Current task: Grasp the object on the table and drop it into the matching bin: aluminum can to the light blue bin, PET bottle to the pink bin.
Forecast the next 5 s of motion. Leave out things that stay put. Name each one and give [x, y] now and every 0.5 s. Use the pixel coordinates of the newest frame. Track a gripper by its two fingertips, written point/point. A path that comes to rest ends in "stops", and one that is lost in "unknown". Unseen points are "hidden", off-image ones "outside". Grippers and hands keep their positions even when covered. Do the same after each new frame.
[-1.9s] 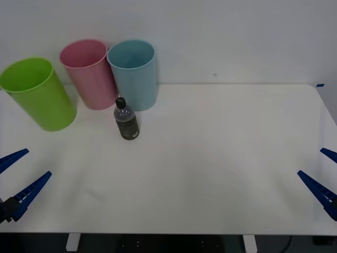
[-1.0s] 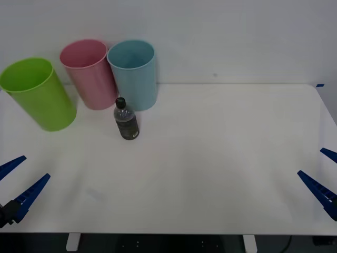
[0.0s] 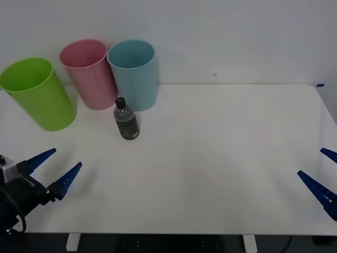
PET bottle with black cap and dark label: [126, 119] [126, 119] [126, 119] [126, 119] [126, 119] [126, 119] [126, 119] [125, 119] [121, 118] [112, 117] [99, 105]
robot's left gripper: [77, 163]/[53, 151] [93, 154]/[69, 143] [105, 144]/[82, 135] [118, 134]/[96, 125] [127, 126]/[105, 117] [136, 123]/[113, 114] [140, 121]/[118, 112] [134, 119]/[122, 114] [128, 117]/[123, 115] [119, 115]/[114, 113] [107, 102]/[101, 101]

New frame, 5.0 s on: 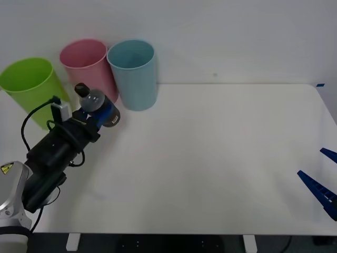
PET bottle with black cap and dark label: [99, 105] [78, 83] [56, 59] [44, 42] [41, 31] [48, 20] [57, 12] [62, 9] [81, 51] [92, 74] [96, 77]
robot's left gripper: [107, 102]/[101, 101] [89, 79]/[83, 78] [68, 54]/[62, 54] [54, 36]/[48, 36] [51, 27]/[45, 27] [56, 15]/[50, 16] [63, 6]/[56, 6] [67, 3]/[60, 3] [76, 4]/[54, 2] [85, 7]/[53, 5] [79, 14]/[48, 15]

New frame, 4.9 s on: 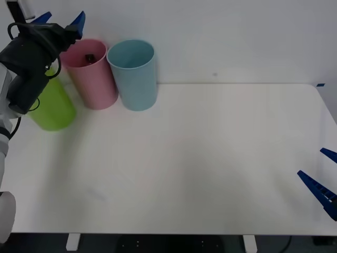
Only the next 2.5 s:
robot's left gripper: [80, 13]/[49, 13] [72, 29]/[42, 29] [62, 56]/[33, 52] [50, 85]/[21, 77] [40, 122]/[12, 107] [32, 155]/[5, 134]

